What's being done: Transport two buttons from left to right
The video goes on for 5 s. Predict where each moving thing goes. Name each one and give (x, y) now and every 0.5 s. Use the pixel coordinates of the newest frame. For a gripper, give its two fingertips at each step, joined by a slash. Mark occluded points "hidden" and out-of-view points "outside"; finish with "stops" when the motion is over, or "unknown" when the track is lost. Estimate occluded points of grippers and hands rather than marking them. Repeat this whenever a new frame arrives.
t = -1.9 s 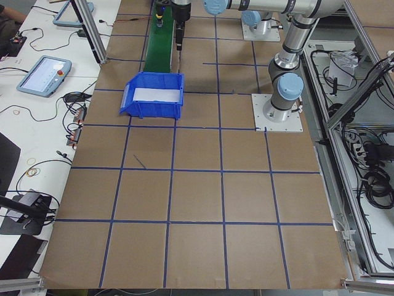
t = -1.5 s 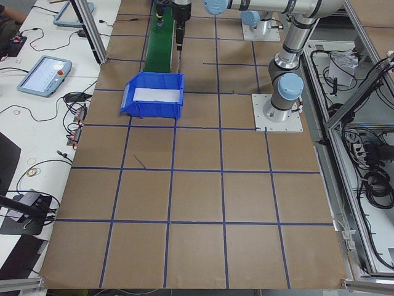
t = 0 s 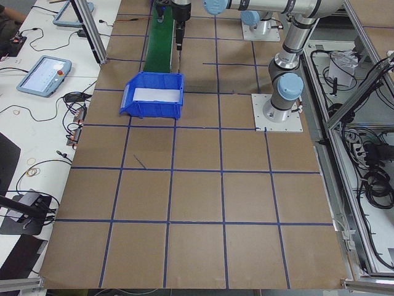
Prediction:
robot's right gripper: outside outside outside (164, 5)/(151, 4) (165, 8)/(152, 7) (167, 10)/(154, 9) (167, 9)/(155, 9) (164, 9)/(158, 9) outside outside outside

